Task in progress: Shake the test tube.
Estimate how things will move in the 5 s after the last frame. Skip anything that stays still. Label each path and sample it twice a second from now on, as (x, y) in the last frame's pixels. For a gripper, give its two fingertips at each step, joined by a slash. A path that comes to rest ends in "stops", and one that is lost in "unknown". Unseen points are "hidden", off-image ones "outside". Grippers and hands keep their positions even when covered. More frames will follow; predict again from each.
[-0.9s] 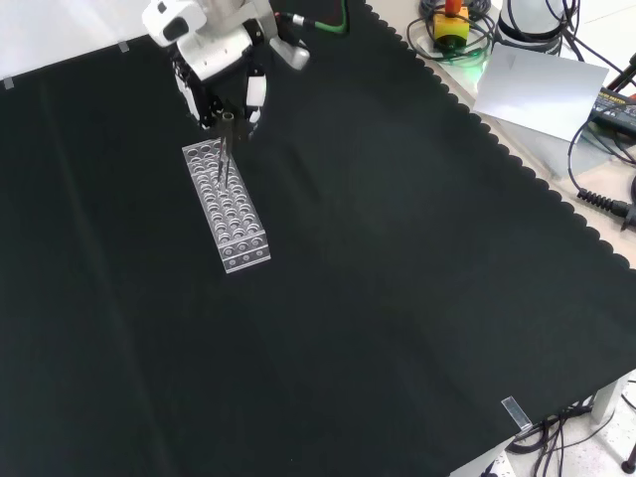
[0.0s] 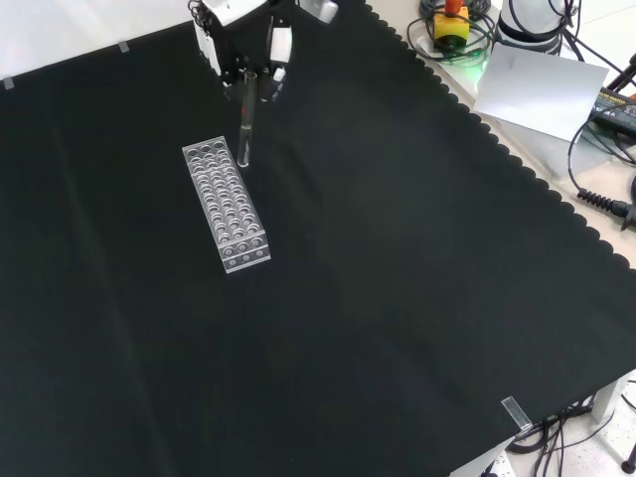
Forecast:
clear glass test tube: (246, 120) (261, 118) (248, 81) (239, 67) (247, 84) (255, 101) (279, 138) (257, 116) (227, 56) (220, 29) (229, 73)
robot gripper: (240, 94)/(259, 96) (254, 91)/(274, 93) (241, 54)/(261, 56) (233, 40)/(253, 43) (241, 58)/(261, 60) (249, 75)/(269, 78) (273, 107)/(293, 109) (250, 89)/(270, 91) (220, 36)/(240, 38) (213, 13)/(233, 16) (222, 51)/(242, 53)

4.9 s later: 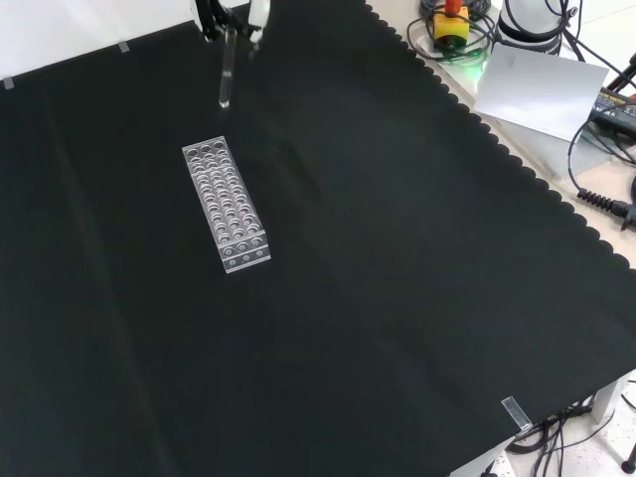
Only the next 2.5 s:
clear glass test tube: (228, 69) (235, 90) (243, 112) (238, 102) (230, 84) (223, 66)
robot gripper: (221, 47)/(240, 49) (228, 67)/(248, 69) (235, 87)/(255, 89) (230, 78)/(250, 80) (222, 61)/(242, 63) (215, 44)/(235, 46)

